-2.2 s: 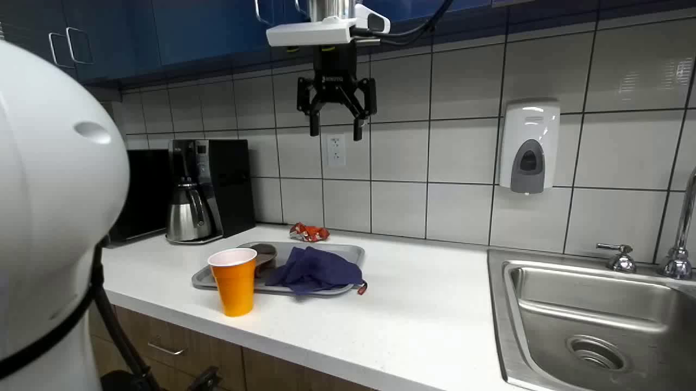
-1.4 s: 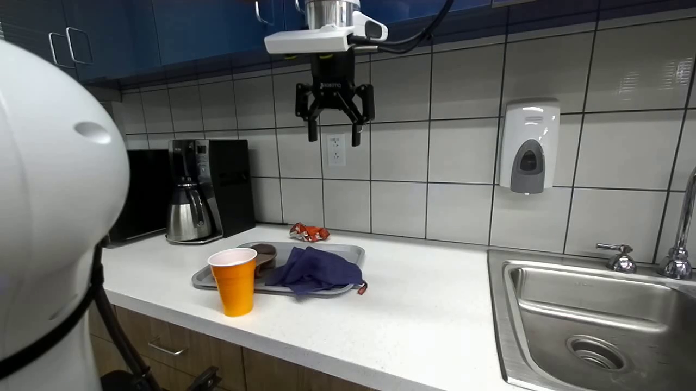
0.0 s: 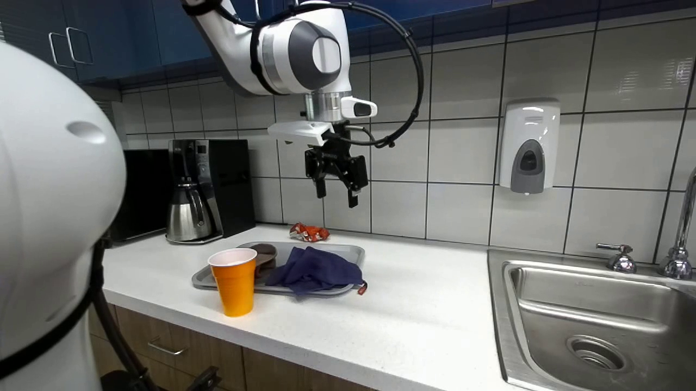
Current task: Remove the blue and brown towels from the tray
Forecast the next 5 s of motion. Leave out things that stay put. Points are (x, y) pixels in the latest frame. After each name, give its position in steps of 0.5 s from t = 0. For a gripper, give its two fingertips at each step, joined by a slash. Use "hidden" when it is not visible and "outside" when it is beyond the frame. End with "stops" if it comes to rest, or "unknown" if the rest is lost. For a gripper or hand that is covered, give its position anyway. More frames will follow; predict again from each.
blue towel: (314, 270) (314, 270) (314, 270) (314, 270) (314, 270) (314, 271) (312, 272) (310, 271) (307, 269) (307, 263) (320, 252)
gripper: (354, 206)/(323, 198) (348, 224)/(324, 215) (344, 238)/(325, 227) (338, 250)/(321, 239) (336, 259)/(321, 248) (333, 265)/(318, 254) (330, 267)/(315, 256) (324, 271)/(314, 264) (318, 267)/(316, 265) (320, 254)/(318, 253) (332, 235)/(330, 234)

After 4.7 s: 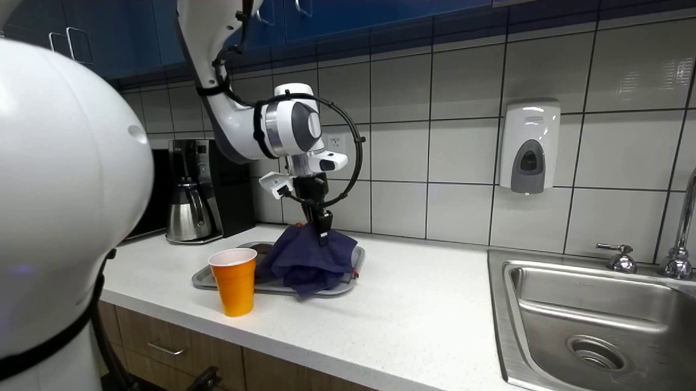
blue towel: (309, 258) (329, 246) (350, 240) (368, 247) (388, 264) (409, 283) (418, 296) (425, 308) (430, 323) stops
gripper: (323, 245)/(321, 243) (344, 228)/(341, 227) (367, 220)/(365, 218) (383, 226)/(381, 225) (404, 241)/(402, 239) (426, 265)/(423, 262) (433, 286)/(431, 283) (441, 300)/(439, 297) (445, 307)/(434, 298) (436, 288)/(416, 273) (414, 265)/(395, 254)

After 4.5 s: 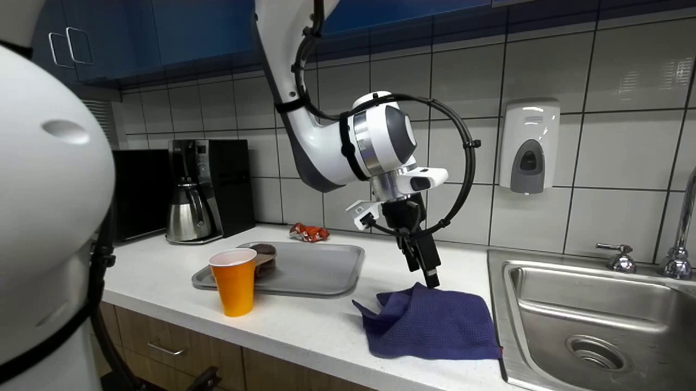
gripper: (435, 287)/(415, 272) (413, 264)/(393, 253) (391, 252)/(372, 242) (369, 240)/(352, 230) (347, 228)/(329, 220) (329, 222)/(309, 215) (312, 222)/(290, 215) (300, 222)/(276, 216) (282, 222)/(257, 217) (273, 232)/(247, 227) (273, 241)/(246, 237)

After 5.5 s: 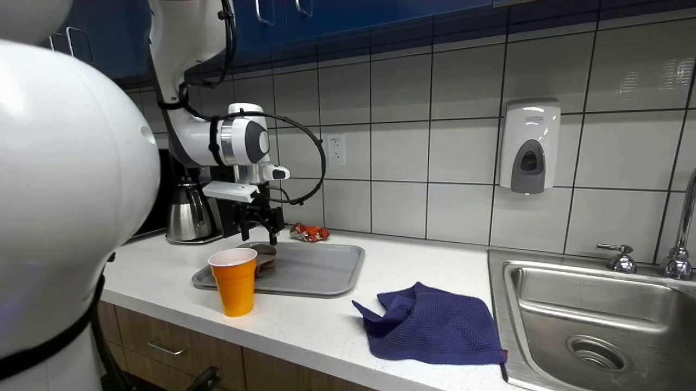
gripper: (274, 244)/(247, 240) (273, 246)/(246, 242) (272, 248)/(243, 244) (268, 252)/(238, 249) (268, 254)/(238, 251) (268, 256)/(237, 253) (263, 257)/(231, 254) (257, 263)/(225, 260) (246, 269)/(231, 268) (240, 270)/(236, 269) (239, 263)/(235, 263)

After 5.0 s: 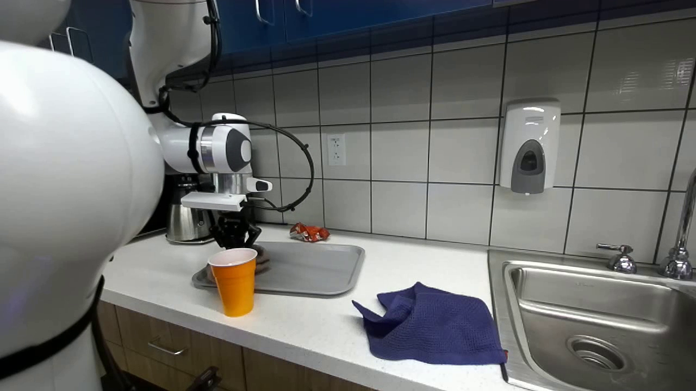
brown towel: (237, 264) (232, 250) (213, 241) (194, 232) (185, 241) (176, 252) (169, 260) stops
gripper: (239, 263)/(235, 263) (233, 246)/(229, 246) (217, 231)/(213, 231) (195, 227)/(191, 227) (180, 233)/(176, 233) (172, 247)/(168, 247) (177, 253)/(168, 252) (189, 245)/(162, 244) (200, 237)/(168, 236) (215, 233)/(182, 233) (234, 231)/(202, 230)

